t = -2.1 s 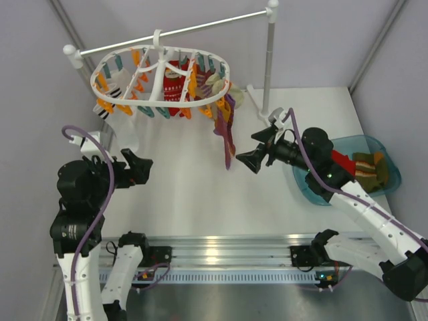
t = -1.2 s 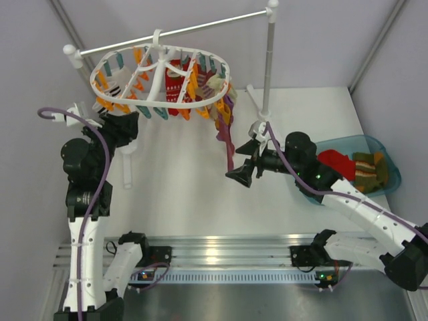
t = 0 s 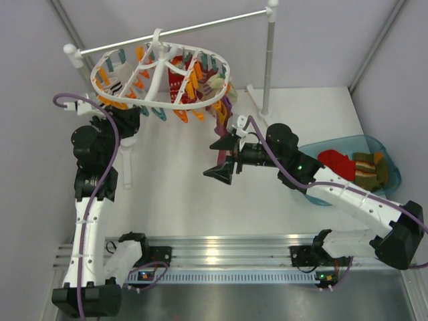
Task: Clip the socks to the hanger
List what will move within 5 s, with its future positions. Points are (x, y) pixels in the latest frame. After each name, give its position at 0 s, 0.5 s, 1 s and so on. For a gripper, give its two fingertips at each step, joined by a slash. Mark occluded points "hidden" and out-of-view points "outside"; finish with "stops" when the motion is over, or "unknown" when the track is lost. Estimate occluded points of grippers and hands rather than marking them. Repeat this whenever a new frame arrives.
teal clip: (142, 110) (142, 112) (144, 113) (146, 114) (151, 118) (153, 118) (154, 117) (154, 116) stops
teal clip: (159, 114) (160, 114) (162, 114) (164, 114) (168, 115) (170, 116) (170, 116) (169, 116) (169, 114) stops
robot's left gripper: (132, 109)/(138, 107) (134, 105)/(139, 103) (139, 106)/(139, 106) (140, 109)/(140, 109) (147, 112)/(147, 112) (150, 113)/(150, 113) (141, 118)/(150, 116) (143, 119)/(152, 117) (144, 113)/(152, 111) (146, 112)/(153, 109) (148, 110)/(156, 108)
robot's right gripper: (203, 172)/(209, 147) (203, 172)/(209, 147) (191, 160)/(198, 140) (163, 146)/(168, 131) (153, 134)/(160, 121) (151, 126)/(156, 117) (153, 120)/(154, 118) stops

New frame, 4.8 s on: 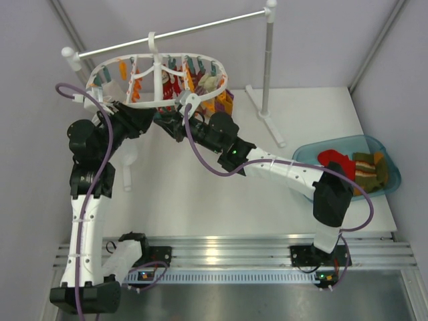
olive and orange striped sock: (365, 174) (365, 174) (365, 174) (365, 174) (365, 174) (365, 174) (365, 174) (364, 174) (362, 174) (356, 169) (323, 144)
olive and orange striped sock: (379, 170) (379, 170) (379, 170) (379, 170) hidden hidden hidden hidden hidden (369, 173) (360, 171)
robot's right gripper: (154, 119)/(155, 117) (154, 119)/(156, 117) (160, 146)/(169, 126) (250, 143)/(264, 123) (328, 161)/(346, 156) (351, 162)/(367, 161) (360, 158)/(372, 158) (358, 162)/(366, 163) (357, 162)/(358, 162) (350, 156)/(350, 156) (333, 128)/(333, 127)

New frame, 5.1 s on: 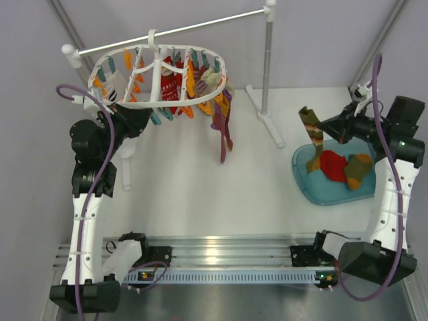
olive and orange striped sock: (313, 137) (250, 148) (209, 152) (190, 146) (188, 148) (183, 150) (184, 145) (181, 141) (181, 146) (185, 148) (187, 146)
robot's right gripper: (318, 124)/(318, 124) (247, 139)/(247, 138) (206, 143)/(206, 142) (187, 133)/(187, 132) (181, 136)/(181, 136) (180, 138)/(180, 138) (177, 130)/(177, 130) (177, 129)/(178, 129) (179, 134)/(179, 134) (179, 134)/(179, 134) (178, 130)/(178, 130)

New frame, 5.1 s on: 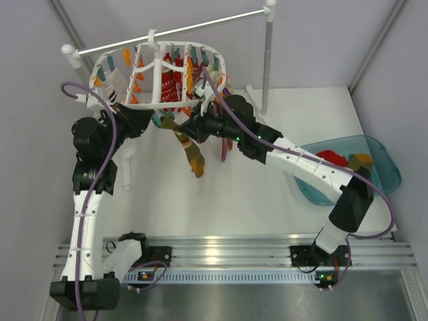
olive and orange striped sock: (187, 146) (185, 146) (184, 147) (183, 148) (182, 149) (182, 147) (184, 144) (186, 141) (183, 145) (183, 147) (180, 150)

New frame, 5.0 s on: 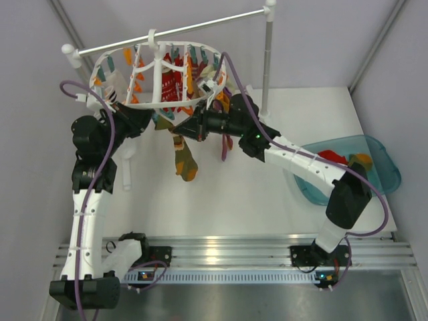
olive and orange striped sock: (180, 150) (180, 151) (179, 151) (181, 149) (175, 141) (162, 134) (174, 143) (174, 140) (183, 152) (172, 149) (166, 146)
teal clip: (155, 118) (155, 117) (155, 117) (155, 116) (157, 117) (158, 118) (162, 119) (165, 118) (169, 121) (163, 123) hidden
teal clip: (167, 114) (167, 114) (168, 113) (170, 113) (172, 113) (174, 114) (178, 113) (182, 111) (182, 113) (176, 116) (174, 116)
robot's left gripper: (151, 110)/(152, 110) (151, 111)/(152, 110) (151, 111)/(152, 110) (148, 114)/(155, 109) (141, 115)/(152, 110) (143, 117)/(154, 112) (148, 118)/(158, 115) (152, 119)/(162, 117) (156, 116)/(164, 116) (161, 118)/(166, 119) (161, 117)/(169, 117)
robot's right gripper: (172, 130)/(173, 130) (171, 124)/(172, 124) (172, 128)/(172, 128) (173, 125)/(173, 125) (175, 126)/(176, 124) (182, 132)/(186, 126) (182, 124)/(188, 114) (178, 122)/(184, 111) (179, 113)/(182, 109) (174, 121)/(176, 118) (172, 119)/(174, 116)

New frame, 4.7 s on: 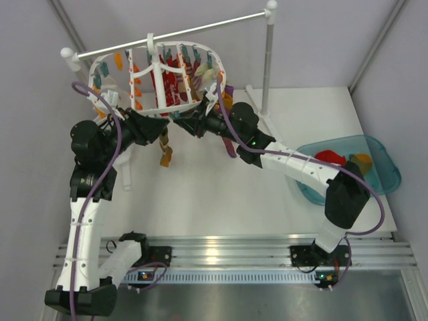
olive and orange striped sock: (358, 171) (358, 171) (358, 171) (358, 171) (358, 171) hidden (358, 171) (358, 171) (358, 171) (355, 167) (345, 139)
robot's left gripper: (161, 118)/(168, 119) (162, 116)/(170, 115) (165, 115)/(174, 113) (170, 112)/(174, 111) (170, 111)/(173, 110) (170, 114)/(172, 113) stops
robot's right gripper: (174, 119)/(176, 117) (171, 119)/(173, 116) (170, 119)/(172, 116) (170, 119)/(172, 116) (172, 130)/(179, 120) (245, 136)/(261, 118) (356, 149)/(371, 155) (372, 162)/(385, 172) (364, 162)/(375, 173) (364, 166)/(365, 167) (354, 133)/(354, 133)

